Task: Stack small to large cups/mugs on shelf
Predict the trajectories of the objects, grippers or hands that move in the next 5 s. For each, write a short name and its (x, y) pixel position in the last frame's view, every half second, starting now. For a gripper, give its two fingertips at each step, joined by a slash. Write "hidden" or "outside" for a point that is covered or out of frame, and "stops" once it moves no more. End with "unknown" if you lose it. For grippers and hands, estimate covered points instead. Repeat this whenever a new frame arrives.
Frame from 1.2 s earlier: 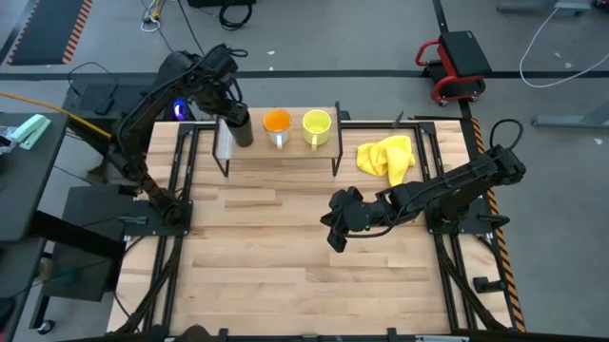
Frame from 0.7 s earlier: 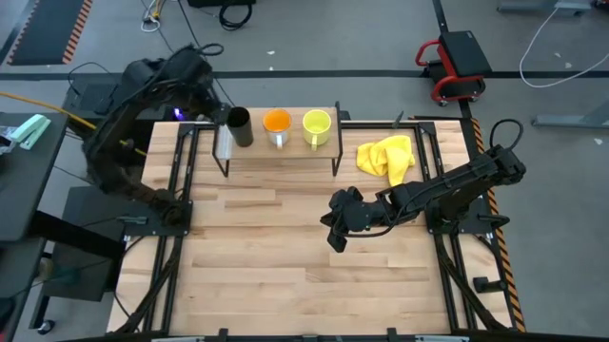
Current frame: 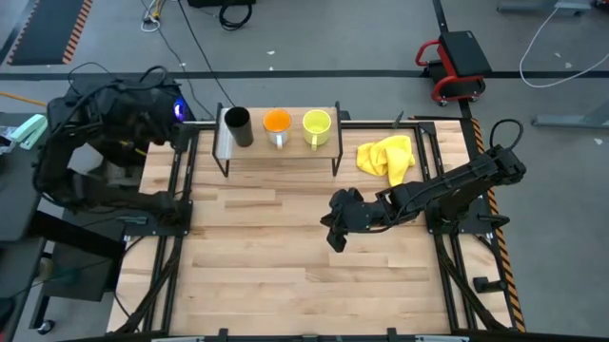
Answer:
robot's left gripper: (194, 127)/(200, 130) (221, 149)/(226, 154) (224, 163)/(226, 169) (214, 156)/(215, 163) (196, 145)/(196, 151) (168, 139)/(166, 145) (158, 141)/(156, 147) (184, 155)/(181, 162) (213, 171)/(211, 177) (223, 179)/(220, 185) (227, 182)/(225, 189)
robot's right gripper: (321, 222)/(322, 220) (324, 238)/(324, 235) (368, 205)/(367, 202) (416, 174)/(414, 171) (455, 153)/(452, 150) (480, 139)/(477, 137) (483, 138)/(480, 136) (475, 162)/(471, 160) (462, 173)/(458, 171) (450, 178)/(446, 175) (412, 186)/(411, 184)

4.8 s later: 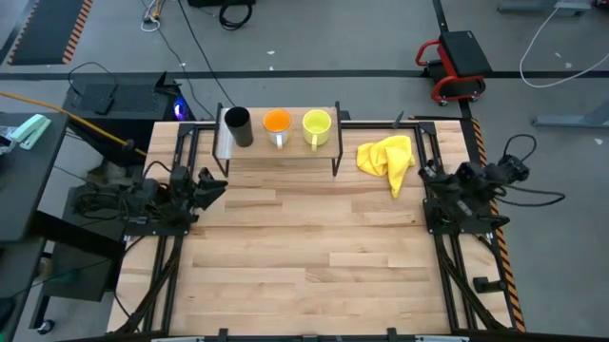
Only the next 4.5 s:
robot's left gripper: (227, 183)/(225, 189) (227, 183)/(225, 189) (236, 192)/(236, 200) stops
robot's right gripper: (432, 185)/(429, 182) (408, 180)/(406, 177) (383, 188)/(383, 185) stops

